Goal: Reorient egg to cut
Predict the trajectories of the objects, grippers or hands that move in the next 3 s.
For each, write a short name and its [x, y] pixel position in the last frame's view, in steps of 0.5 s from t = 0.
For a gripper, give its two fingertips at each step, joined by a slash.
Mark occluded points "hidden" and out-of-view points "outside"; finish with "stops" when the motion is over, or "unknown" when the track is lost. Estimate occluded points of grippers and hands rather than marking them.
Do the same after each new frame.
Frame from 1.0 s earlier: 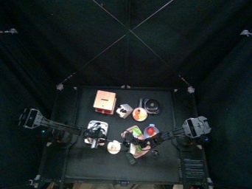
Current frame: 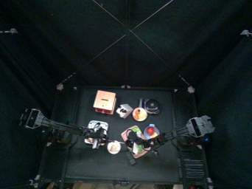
knife: [113, 142] [111, 142] [109, 143] [107, 144] stops
left gripper: [108, 139]/[108, 141] [106, 140]/[106, 142] [104, 141]/[104, 143] [102, 142]/[102, 144] stops
right gripper: [128, 144]/[129, 139] [127, 146]/[128, 141] [126, 147]/[126, 142] [123, 148]/[123, 143] [120, 147]/[120, 143] stops

